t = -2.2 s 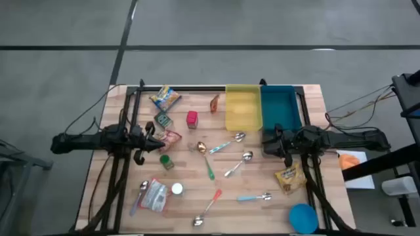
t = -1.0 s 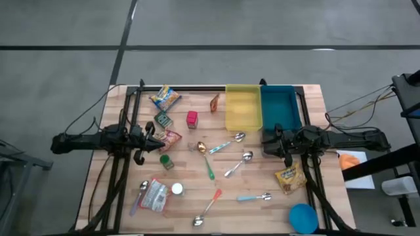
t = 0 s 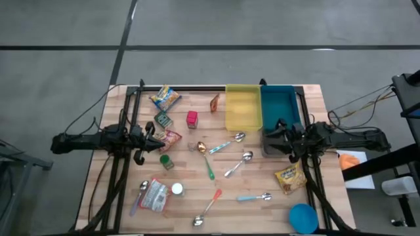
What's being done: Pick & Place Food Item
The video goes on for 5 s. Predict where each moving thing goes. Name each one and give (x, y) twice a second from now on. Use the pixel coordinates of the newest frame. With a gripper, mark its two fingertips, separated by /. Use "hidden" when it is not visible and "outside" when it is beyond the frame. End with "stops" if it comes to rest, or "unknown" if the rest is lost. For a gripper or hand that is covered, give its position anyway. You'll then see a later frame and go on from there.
robot's right gripper: (269, 144)/(266, 136) (267, 129)/(267, 122) (272, 136)/(274, 128) (276, 151)/(276, 143) (281, 167)/(283, 159) (281, 180)/(287, 169) (277, 183)/(284, 169) (275, 181)/(281, 167) (278, 181)/(284, 169) (280, 177)/(282, 173) (280, 176)/(280, 176)

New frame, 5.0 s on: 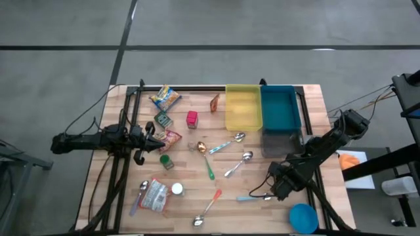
yellow snack bag: hidden hidden hidden (286, 168) (281, 154) (281, 129) (284, 112) (285, 102) (282, 98) stops
robot's right gripper: (280, 176)/(280, 176) (278, 172)/(279, 171) (272, 169)/(272, 168) (271, 167)/(271, 166) (271, 149)/(271, 148) (274, 123)/(274, 122) (291, 99)/(291, 98) (288, 94)/(288, 93) (282, 90)/(283, 90) (281, 93)/(282, 92) (277, 90)/(277, 89)

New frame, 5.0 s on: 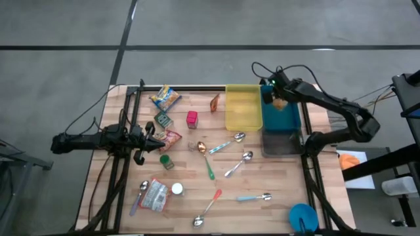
robot's right gripper: (277, 90)/(277, 89) (276, 95)/(277, 94) (276, 94)/(276, 94) (276, 92)/(276, 92) (276, 93)/(277, 93) (274, 93)/(280, 92) (271, 89)/(277, 87) (261, 93)/(267, 89) (261, 105)/(265, 100) (265, 112)/(269, 107) (268, 110)/(270, 105)

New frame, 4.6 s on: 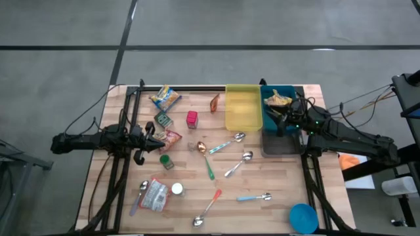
robot's left gripper: (165, 145)/(165, 145) (165, 145)/(165, 145) (165, 145)/(165, 145) (165, 145)/(165, 145) (165, 145)/(165, 145) (164, 139)/(164, 139) (155, 138)/(155, 138) (152, 137)/(152, 138) (148, 132)/(153, 138) (147, 131)/(153, 141) (148, 131)/(154, 142)

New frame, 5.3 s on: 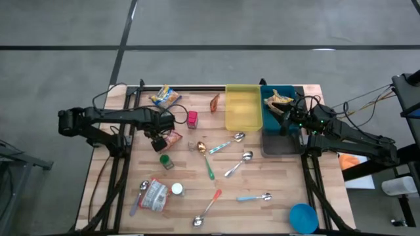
dark red snack bag: (168, 140) (169, 140) (171, 139) (172, 139) (172, 139) (172, 139) (173, 137) (178, 121) (192, 120) (209, 128) (232, 137)
robot's left gripper: (151, 130)/(157, 140) (156, 134)/(163, 142) (154, 134)/(159, 144) (156, 134)/(161, 145) (156, 138)/(161, 147) (159, 142)/(159, 143) (161, 140)/(162, 140) (173, 127)/(173, 127) (190, 127)/(190, 128) (207, 136)/(207, 136) (227, 144)/(227, 144)

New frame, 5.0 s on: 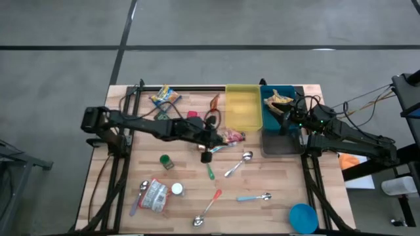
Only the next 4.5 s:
dark red snack bag: (232, 137) (244, 144) stops
robot's left gripper: (227, 144)/(227, 144) (240, 151)/(240, 151) (241, 153)/(241, 153) (242, 149)/(241, 157) (241, 142)/(239, 154) (214, 133)/(212, 146) (182, 134)/(180, 146) (175, 133)/(173, 146) stops

